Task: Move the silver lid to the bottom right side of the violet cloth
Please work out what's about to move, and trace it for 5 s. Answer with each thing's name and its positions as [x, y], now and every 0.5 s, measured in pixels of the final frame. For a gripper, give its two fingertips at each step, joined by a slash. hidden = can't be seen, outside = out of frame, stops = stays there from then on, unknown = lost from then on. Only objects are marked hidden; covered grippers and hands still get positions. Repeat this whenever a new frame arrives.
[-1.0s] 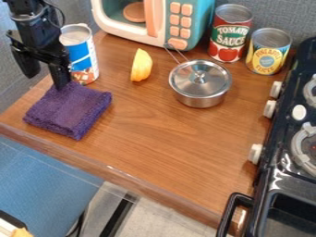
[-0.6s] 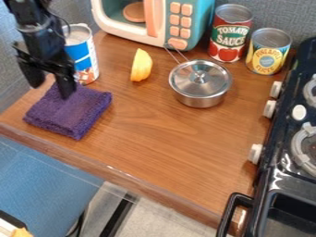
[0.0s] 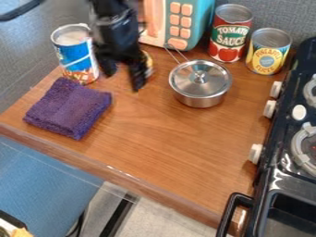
silver lid: [200, 79] [200, 79] [200, 79] [200, 79] [200, 79] [201, 69] [172, 86] [139, 121] [123, 136] [123, 141] [122, 143]
black robot gripper: [109, 76]/[138, 91] [163, 57]/[193, 70] [182, 60]/[210, 74] [190, 73]/[215, 86] [197, 75]/[208, 81] [197, 64]/[209, 70] [168, 80]/[180, 88] [135, 116]/[147, 125] [119, 130]/[129, 138] [119, 135]/[130, 143] [104, 112]/[129, 131]

